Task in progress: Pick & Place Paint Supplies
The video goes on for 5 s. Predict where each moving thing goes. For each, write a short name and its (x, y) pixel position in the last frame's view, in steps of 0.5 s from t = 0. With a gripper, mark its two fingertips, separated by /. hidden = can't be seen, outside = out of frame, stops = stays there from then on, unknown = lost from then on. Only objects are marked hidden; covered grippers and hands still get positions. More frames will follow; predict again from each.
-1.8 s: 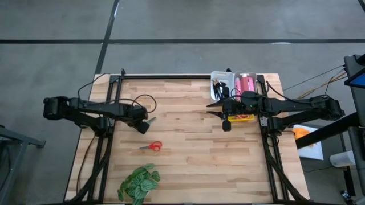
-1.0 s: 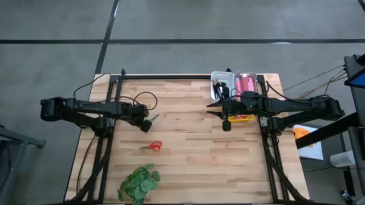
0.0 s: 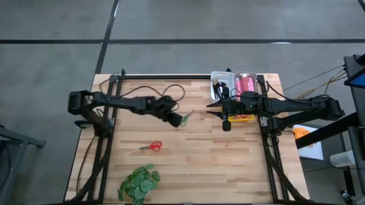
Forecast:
green-handled scissors: (186, 118) (198, 124) stops
robot's left gripper: (178, 120)/(178, 120) (189, 124)/(189, 124) (189, 126)/(189, 126) (188, 125)/(189, 126) (187, 125)/(190, 126) (188, 118)/(190, 120) (179, 106)/(180, 108) (157, 104)/(157, 107) (143, 104)/(144, 107) stops

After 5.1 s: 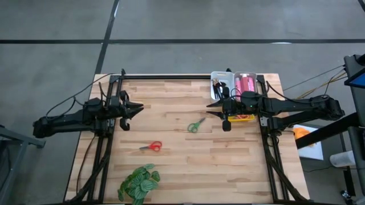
robot's left gripper: (144, 105)/(144, 108) (144, 105)/(144, 108) (144, 105)/(144, 108) (144, 105)/(144, 108) (146, 110)/(146, 113) (142, 118)/(142, 121) stops
robot's right gripper: (206, 112)/(206, 107) (206, 111)/(206, 107) (206, 111)/(206, 107) (205, 113)/(205, 109) (201, 128)/(199, 124) (197, 133)/(195, 130) (197, 135)/(195, 132) (196, 136)/(194, 133) (197, 135)/(196, 132) stops

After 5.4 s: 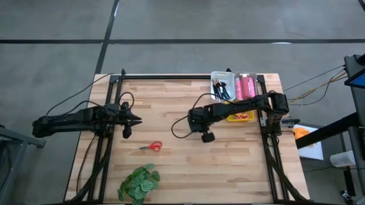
robot's right gripper: (198, 129)/(197, 129) (201, 124)/(201, 124) (219, 116)/(219, 116) (234, 116)/(234, 116) (232, 117)/(232, 117) (231, 118)/(232, 117) (230, 119)/(232, 116) (228, 116)/(231, 113) (213, 108)/(214, 104) (210, 113)/(210, 109) (210, 114)/(210, 110)

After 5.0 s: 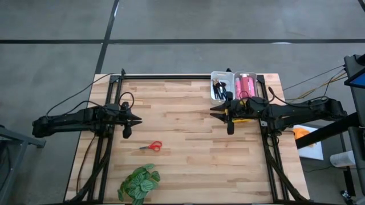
red-handled scissors: (152, 146) (152, 146) (152, 146) (152, 146) (152, 146) (152, 146) (152, 146) (152, 146) (152, 145) (157, 145) (173, 138)
robot's left gripper: (142, 119)/(142, 122) (142, 119)/(142, 122) (145, 115)/(145, 118) (146, 109)/(146, 111) (155, 119)/(156, 122) (157, 136)/(156, 139) (157, 138)/(156, 142) (157, 139)/(156, 143) (157, 140)/(157, 140) (163, 139)/(163, 139) (177, 130)/(177, 131)

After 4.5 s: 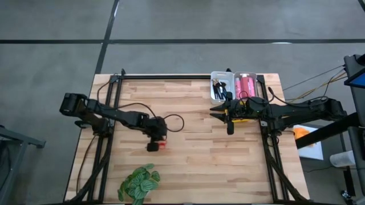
red-handled scissors: (157, 145) (173, 138) (190, 137) (193, 139) stops
robot's left gripper: (163, 139)/(163, 139) (177, 130)/(177, 131) (194, 129)/(194, 129) (197, 132)/(197, 133) (198, 133)/(198, 133) (198, 133)/(198, 133) (196, 134)/(196, 134) (197, 134)/(197, 136) (199, 128)/(199, 131) (195, 114)/(196, 117) (167, 111)/(168, 114)

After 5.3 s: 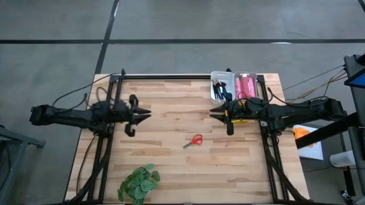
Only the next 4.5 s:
robot's left gripper: (152, 112)/(151, 115) (140, 114)/(140, 115) (144, 119)/(144, 120) stops
robot's right gripper: (210, 115)/(210, 111) (210, 115)/(210, 111) (210, 115)/(210, 111) (210, 115)/(210, 111) (210, 115)/(210, 111) (210, 115)/(210, 111) (210, 115)/(210, 111) (204, 121)/(204, 117) (197, 130)/(197, 127) (197, 136)/(197, 133)

